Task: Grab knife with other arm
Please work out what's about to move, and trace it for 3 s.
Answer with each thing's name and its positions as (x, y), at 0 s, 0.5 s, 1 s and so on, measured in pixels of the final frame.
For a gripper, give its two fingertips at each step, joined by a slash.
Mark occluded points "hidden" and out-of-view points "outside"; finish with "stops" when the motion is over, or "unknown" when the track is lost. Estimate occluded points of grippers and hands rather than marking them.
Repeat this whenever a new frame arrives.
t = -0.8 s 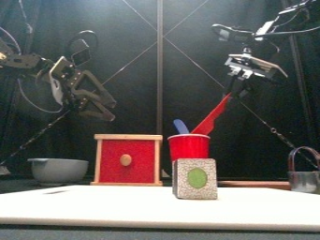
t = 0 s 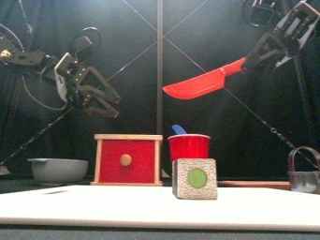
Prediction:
red plastic knife: (206, 83) (195, 95) (184, 96) (183, 96) (189, 115) (195, 136) (196, 140)
left gripper: (120, 100)/(118, 115) (134, 88)/(134, 104) (157, 94)/(152, 111) (161, 104)/(157, 109) (156, 126)/(153, 128) (153, 146)/(150, 148) (154, 150)/(151, 151)
right gripper: (242, 67)/(245, 69) (234, 80)/(235, 82) (223, 81)/(225, 83) (221, 81)/(223, 83) (235, 103)/(234, 106) (248, 127)/(246, 131) (247, 133)/(245, 135)

